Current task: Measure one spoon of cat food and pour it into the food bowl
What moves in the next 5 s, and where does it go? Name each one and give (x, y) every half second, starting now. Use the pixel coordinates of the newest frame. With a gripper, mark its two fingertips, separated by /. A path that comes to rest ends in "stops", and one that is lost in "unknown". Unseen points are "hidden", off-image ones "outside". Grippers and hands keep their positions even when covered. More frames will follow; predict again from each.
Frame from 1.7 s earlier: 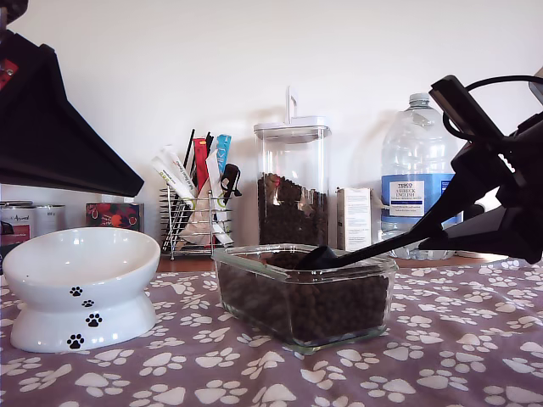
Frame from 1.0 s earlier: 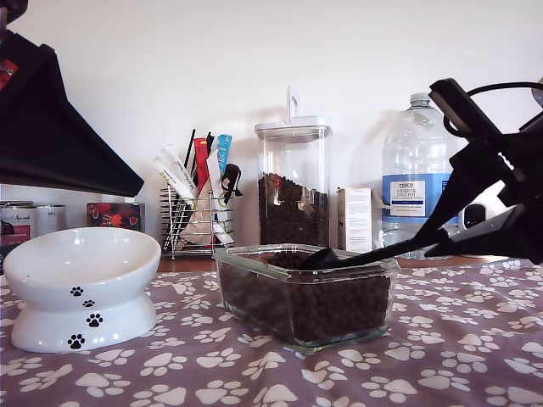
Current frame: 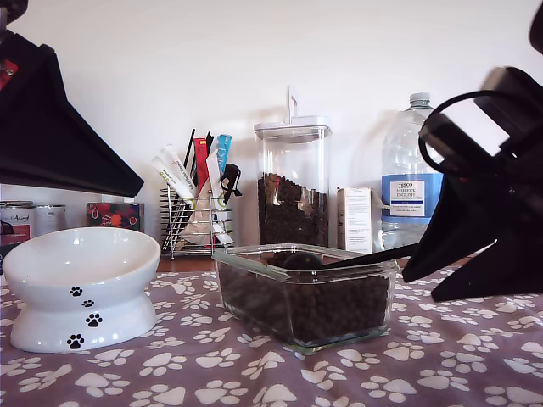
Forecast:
black measuring spoon: (356, 258) (356, 258) (356, 258) (356, 258) (356, 258) (355, 253) (329, 232) (324, 185) (335, 191) (339, 240) (339, 253)
right gripper: (406, 276)/(434, 296) (440, 240)/(463, 247) (416, 202)/(423, 204) (408, 243)/(414, 245) (419, 253)/(425, 256) (418, 244)/(424, 249) (385, 214)/(395, 220) (380, 158)/(388, 170) (390, 167)/(396, 182) (388, 225)/(395, 240) (389, 248)/(400, 272)

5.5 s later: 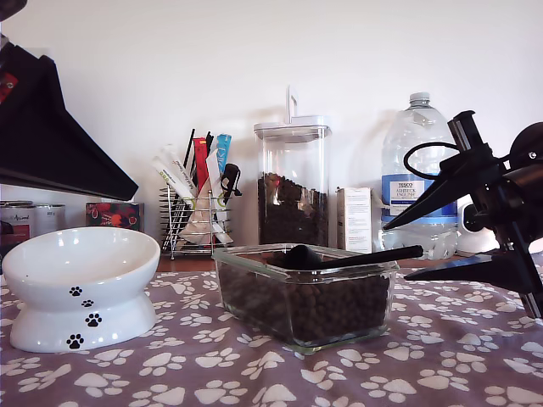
left gripper: (134, 193)/(131, 194) (136, 193)/(132, 194) (138, 192)/(134, 193) (139, 190)/(135, 191) (144, 179)/(140, 180) (163, 146)/(159, 147) (170, 175)/(165, 177) (172, 187)/(168, 188) stops
right gripper: (384, 228)/(405, 277) (441, 234)/(474, 279) (461, 167)/(481, 181) (457, 162)/(463, 166) (442, 116)/(447, 121) (476, 130)/(479, 138) (460, 177)/(463, 202) (432, 206)/(439, 241) (408, 228)/(416, 264) (398, 236)/(403, 269) (391, 237)/(395, 261)

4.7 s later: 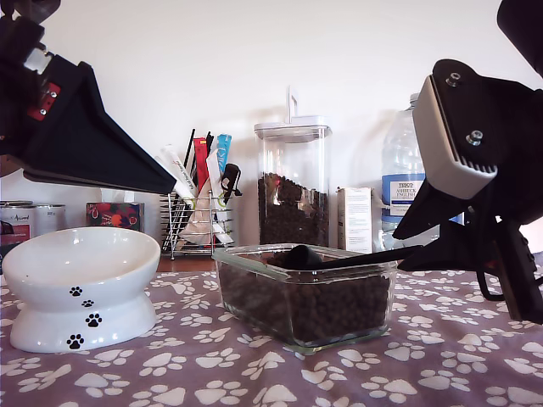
black measuring spoon: (348, 259) (339, 259) (334, 255) (331, 228) (334, 208) (340, 221) (344, 208) (349, 214) (339, 228) (324, 232) (312, 236)
left gripper: (172, 187)/(168, 188) (172, 187)/(167, 189) (169, 192)/(165, 194) (166, 198)/(162, 200) (166, 200)/(162, 202) (166, 206)/(162, 207) (167, 207)/(163, 209) (171, 204)/(167, 206) stops
right gripper: (395, 236)/(399, 266) (389, 238)/(393, 257) (386, 235)/(390, 246) (382, 203)/(387, 214) (379, 173)/(386, 183) (376, 169)/(387, 177) (371, 145)/(384, 151) (373, 150)/(387, 156) (356, 177)/(370, 183) (333, 187)/(346, 192) (312, 195)/(325, 201)

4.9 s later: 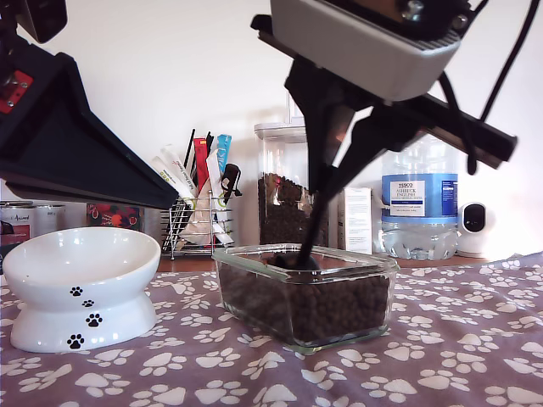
black measuring spoon: (311, 234) (316, 242) (297, 243) (292, 239) (307, 238) (334, 251) (345, 261) (346, 259) (347, 253) (342, 250) (319, 228)
left gripper: (173, 202)/(169, 203) (175, 198)/(171, 200) (175, 198)/(171, 199) stops
right gripper: (313, 191)/(326, 196) (309, 213)/(321, 221) (268, 211)/(279, 221) (255, 188)/(259, 200) (290, 187)/(295, 192) (359, 221)/(364, 227) (396, 251)/(402, 256) (399, 249)/(405, 256) (402, 240)/(408, 247) (397, 224)/(405, 233) (374, 198)/(382, 206)

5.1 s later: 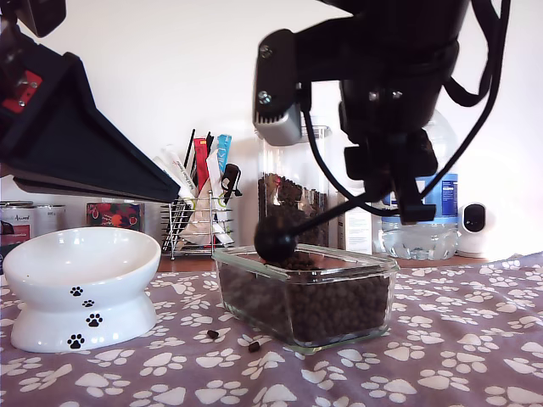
black measuring spoon: (312, 222) (278, 184) (214, 169) (150, 154) (119, 130) (112, 216) (129, 219) (119, 231) (109, 240) (118, 217) (185, 184)
left gripper: (176, 195)/(172, 197) (131, 150)/(126, 152) outside outside outside outside outside outside outside outside outside
right gripper: (367, 192)/(376, 199) (327, 155)/(336, 162) (271, 154)/(278, 162) (214, 154)/(219, 162) (184, 142)/(189, 151) (165, 224)/(169, 234) (165, 225)/(172, 235) (148, 231)/(163, 241) (134, 236)/(155, 246) (151, 218)/(170, 227) (227, 183)/(240, 190)

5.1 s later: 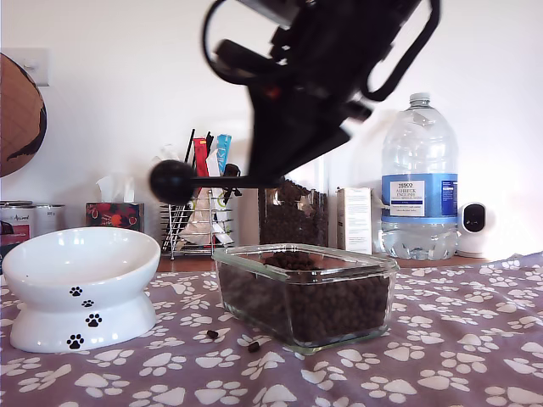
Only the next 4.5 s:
black measuring spoon: (207, 181) (329, 207) (325, 240) (333, 257) stops
left gripper: outside outside outside outside outside (169, 32)/(165, 35) (134, 59)/(130, 61) (113, 83)/(110, 85) (95, 98)/(92, 100) (72, 109)/(69, 111)
right gripper: (251, 179)/(263, 186) (372, 190)/(381, 198) (371, 222)/(380, 231) (377, 241)/(389, 254) (365, 206)/(373, 209) (343, 94)/(348, 98) (413, 94)/(416, 98) (482, 105)/(484, 111) outside outside

